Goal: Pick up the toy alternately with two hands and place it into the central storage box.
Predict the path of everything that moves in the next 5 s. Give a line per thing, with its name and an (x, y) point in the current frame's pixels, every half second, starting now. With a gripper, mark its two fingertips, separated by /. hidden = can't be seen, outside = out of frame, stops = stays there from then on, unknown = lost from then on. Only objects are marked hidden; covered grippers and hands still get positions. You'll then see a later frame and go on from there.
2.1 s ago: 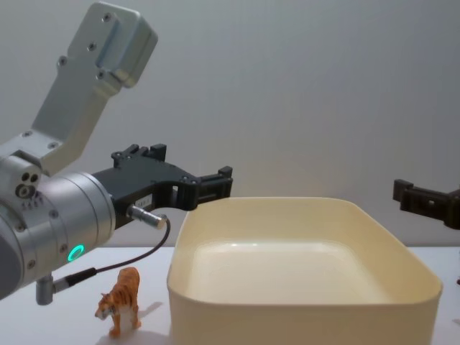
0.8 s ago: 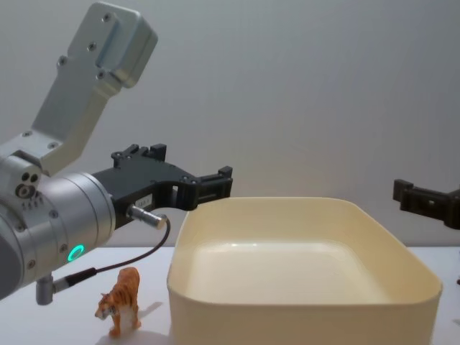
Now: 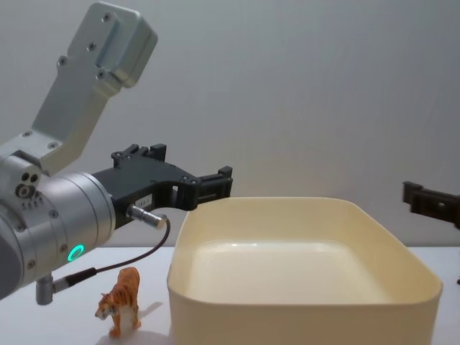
tan toy lioness: hidden hidden hidden hidden hidden (456, 286) (457, 254) (457, 172) (421, 168) (336, 280) (291, 303)
robot's right gripper: (404, 189)/outside outside outside outside outside outside outside outside (420, 142)/(440, 138) (331, 168)/(360, 160) (306, 176)/(351, 162)

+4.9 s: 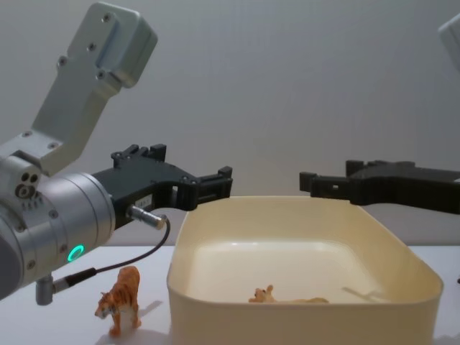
black toy panther: (459, 277) (459, 277) (459, 277) (459, 277) (459, 277) (459, 277) (459, 277) (459, 270) (457, 253) (434, 208) (377, 171)
robot's right gripper: (302, 178)/(345, 166) (360, 157)/(408, 144) outside outside outside outside (448, 272)/outside (445, 270)/outside (450, 257)/outside (422, 201)/(439, 198) (362, 155)/(378, 151)

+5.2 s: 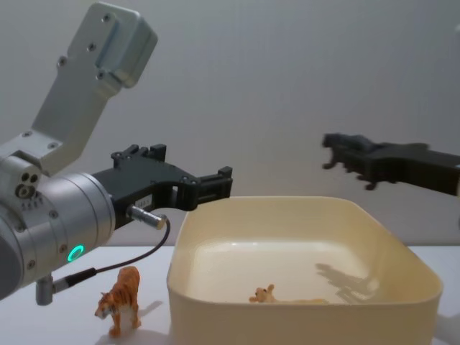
black toy panther: (354, 156) (304, 229) (274, 272) stops
robot's left gripper: (157, 155)/(219, 177) (157, 155)/(219, 177) (157, 155)/(219, 177) (157, 155)/(219, 177) (142, 157)/(205, 178) (70, 190)/(139, 209) (38, 251)/(109, 273) (47, 283)/(111, 311) (67, 273)/(125, 302) (86, 272)/(138, 301) (97, 276)/(145, 302)
robot's right gripper: (334, 150)/(348, 146) (277, 164)/(299, 157) (276, 159)/(315, 147) (334, 143)/(376, 135) (361, 145)/(403, 140) (369, 146)/(411, 141) stops

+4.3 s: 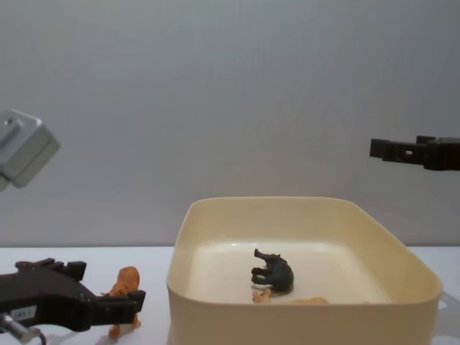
orange striped toy tiger: (121, 300) (124, 298) (126, 296) (128, 295) (114, 274) (106, 215) (138, 169) (185, 156) (211, 204) (206, 287) (201, 289)
robot's left gripper: (78, 272)/(133, 301) (94, 275)/(144, 303) (106, 280)/(142, 299) (116, 286)/(131, 294) (99, 277)/(114, 286) (86, 201)/(101, 210) (123, 150)/(136, 160) (171, 135)/(183, 144) (211, 144)/(221, 152) (222, 144)/(242, 163) (223, 143)/(247, 168)

